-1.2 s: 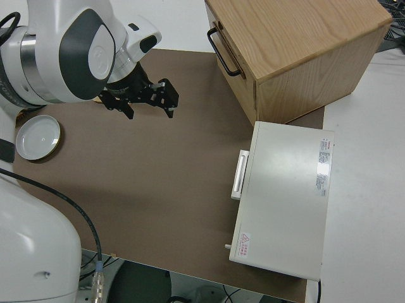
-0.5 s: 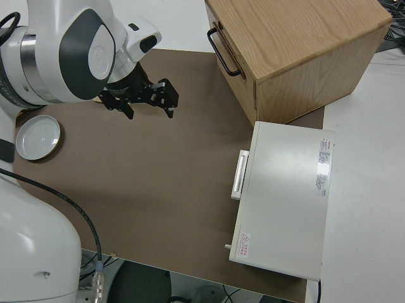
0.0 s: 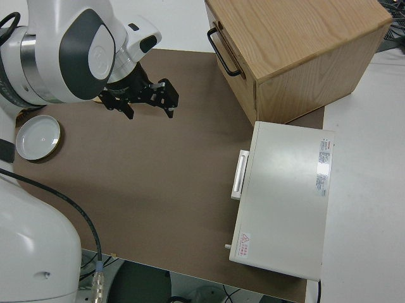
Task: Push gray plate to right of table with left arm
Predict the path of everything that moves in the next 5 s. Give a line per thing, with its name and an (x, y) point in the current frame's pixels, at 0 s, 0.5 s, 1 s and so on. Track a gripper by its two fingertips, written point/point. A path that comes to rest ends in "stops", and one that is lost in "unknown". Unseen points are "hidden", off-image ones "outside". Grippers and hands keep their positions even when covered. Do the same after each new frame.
gray plate: (38, 138) (38, 138) (38, 138) (38, 138) (39, 138) (42, 141) (53, 146) (80, 154) (107, 161) (117, 165) (123, 168)
left gripper: outside outside outside outside (24, 142)/(16, 146) (25, 143)/(23, 145) (36, 147)/(34, 149) (62, 156)/(60, 158) (87, 165)/(85, 167) (98, 167)/(91, 170) (106, 168)/(93, 173)

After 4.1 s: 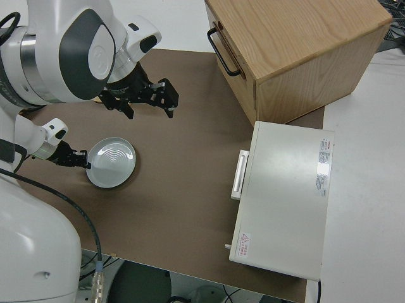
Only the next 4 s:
gray plate: (111, 162) (117, 165) (124, 168) (130, 171) stops
left gripper: (90, 166)/(89, 168) (99, 167)/(91, 171) (107, 169)/(94, 173) (115, 170)/(96, 175) outside outside outside outside outside

